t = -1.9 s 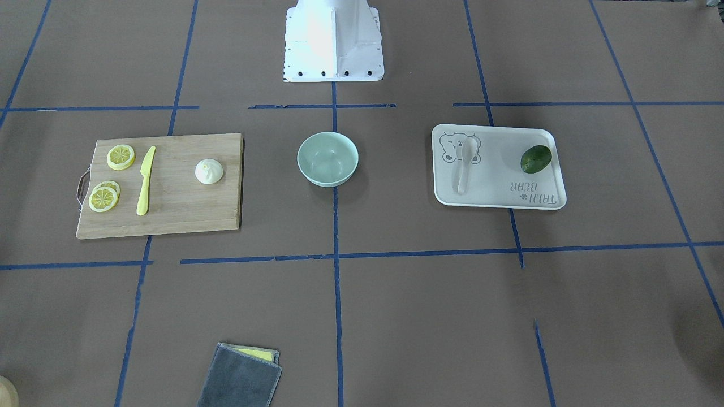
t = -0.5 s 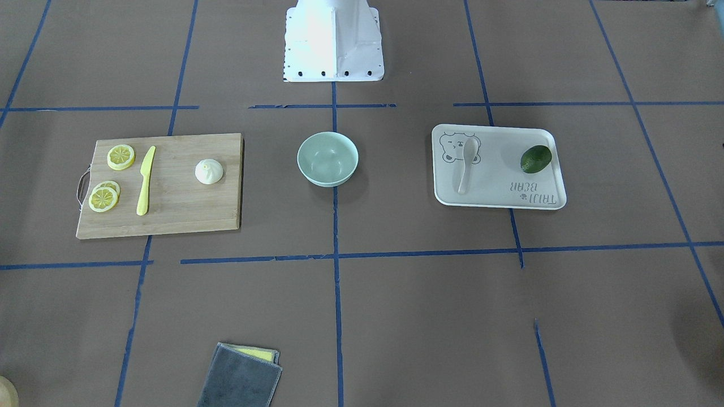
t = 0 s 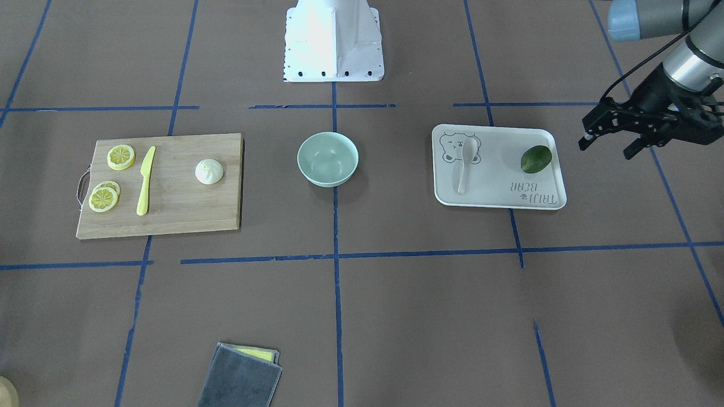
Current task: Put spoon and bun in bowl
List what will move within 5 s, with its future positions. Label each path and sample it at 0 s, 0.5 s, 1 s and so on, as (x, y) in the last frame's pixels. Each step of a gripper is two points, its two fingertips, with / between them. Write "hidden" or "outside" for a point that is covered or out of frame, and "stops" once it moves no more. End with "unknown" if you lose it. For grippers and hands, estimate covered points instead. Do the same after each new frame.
robot's left gripper: (624, 156)/(583, 148) (543, 163)/(505, 158) (509, 170)/(471, 167) (490, 172)/(455, 170) (484, 175)/(454, 174) (480, 175)/(455, 174) (475, 174)/(453, 173) (472, 173)/(454, 172) (464, 173)/(461, 173) (467, 170)/(464, 170) (473, 171)/(470, 171)
robot's right gripper: outside outside outside (9, 167)/outside (41, 168)/outside (47, 168)/(5, 168) (48, 168)/(6, 168) (63, 170)/(21, 170) (101, 174)/(60, 172) (146, 176)/(106, 174) (195, 174)/(155, 173)

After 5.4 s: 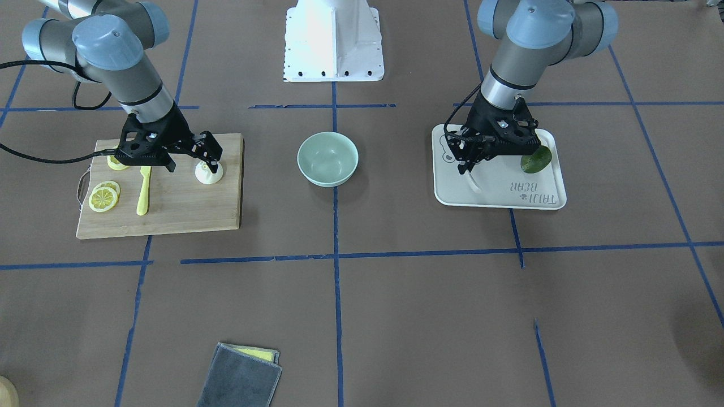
white spoon: (467, 167) (458, 168) (428, 173) (386, 179) (363, 179) (347, 176) (331, 173) (331, 172) (332, 172) stops
white round bun: (208, 172) (208, 172) (207, 173) (204, 176) (204, 176) (205, 176) (206, 175) (251, 167) (299, 158) (319, 163) (319, 170)
robot's left gripper: (461, 172)/(458, 172) (456, 173)/(453, 173) (437, 178)/(434, 179) (388, 182)/(385, 183) (347, 179)/(345, 179) (340, 176)/(336, 176) (366, 166)/(334, 166) (445, 170)/(401, 169) (552, 185)/(503, 183) (690, 197)/(631, 190) outside/(693, 187)
robot's right gripper: (219, 170)/(181, 169) (223, 171)/(187, 170) (217, 173)/(197, 172) (208, 174)/(203, 174) (200, 179)/(196, 178) (197, 176)/(193, 176) (212, 173)/(206, 173) (265, 163)/(256, 163) (312, 153)/(303, 153) (337, 154)/(314, 155) (343, 147)/(305, 149)

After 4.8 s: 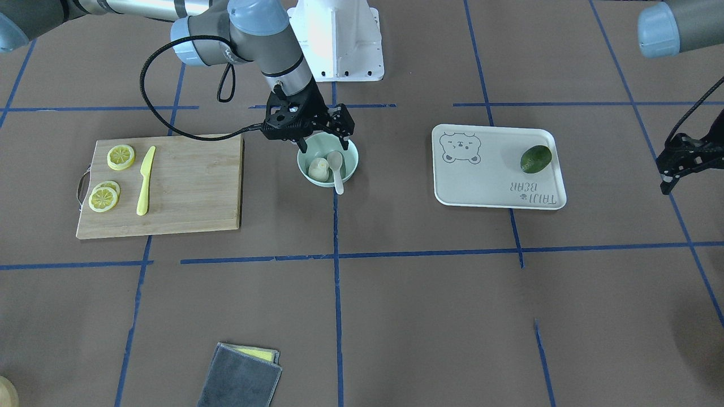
robot's left gripper: outside/(666, 191) outside/(721, 181) outside outside outside stops
robot's right gripper: (344, 149)/(306, 152) (325, 142)/(285, 142) (228, 166)/(181, 169) (104, 181)/(52, 187) outside outside outside stops

